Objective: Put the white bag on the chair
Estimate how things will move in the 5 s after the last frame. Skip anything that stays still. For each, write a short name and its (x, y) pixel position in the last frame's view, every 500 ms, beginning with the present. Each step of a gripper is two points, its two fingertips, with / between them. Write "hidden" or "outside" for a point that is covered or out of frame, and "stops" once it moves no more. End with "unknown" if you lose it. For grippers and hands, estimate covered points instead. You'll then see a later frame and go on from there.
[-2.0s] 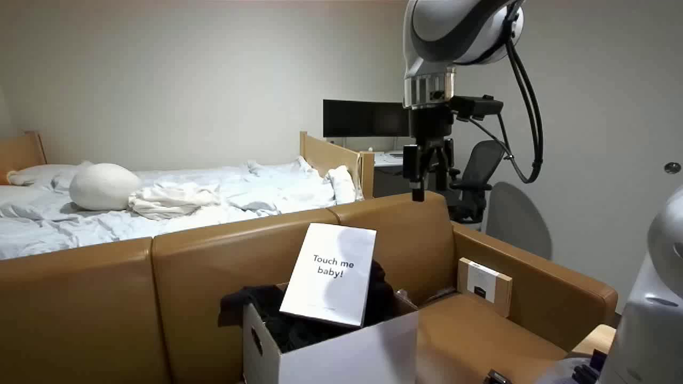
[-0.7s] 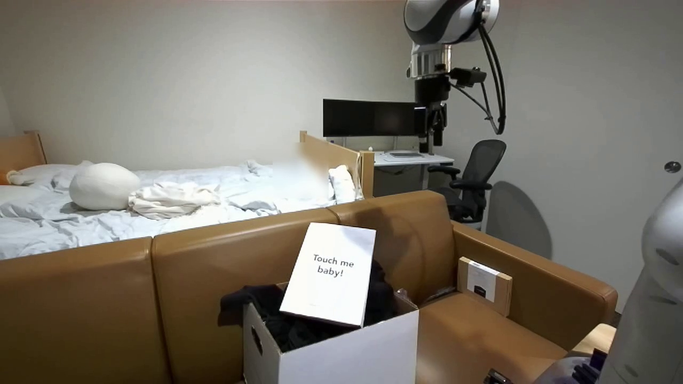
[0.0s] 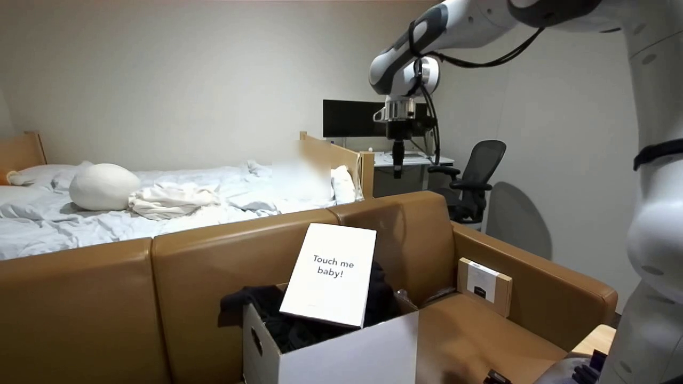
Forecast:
white paper bag with printed text: (331, 274) (331, 274) (331, 274) (331, 274) (331, 274) (331, 274) (332, 274) (334, 273) (363, 241) (399, 201) (425, 189)
gripper: (398, 177)/(397, 179) (379, 193)/(381, 195) (369, 197)/(366, 195) (359, 218)/(356, 214) (343, 232)/(339, 229) (347, 247)/(346, 242) (348, 245)/(349, 243) (353, 247)/(353, 247) (366, 203)/(367, 203) (416, 166)/(416, 166) (449, 168)/(449, 168)

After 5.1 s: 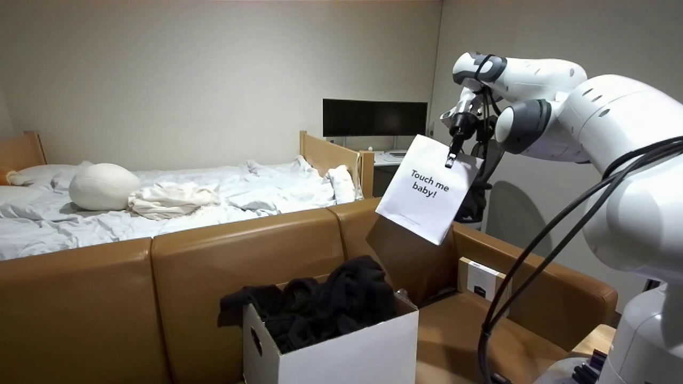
white paper bag with printed text: (428, 189) (416, 203) (442, 233) (447, 233) (454, 240) (463, 246) (465, 264) (467, 279) (474, 276) stops
gripper: (448, 168)/(448, 168) (430, 185)/(430, 185) (448, 208)/(448, 208) (448, 209)/(448, 209) (459, 218)/(459, 218) (466, 222)/(465, 222) (471, 230)/(471, 230) (475, 235)/(467, 234) (477, 229)/(459, 226) (461, 199)/(445, 195) (437, 176)/(424, 175)

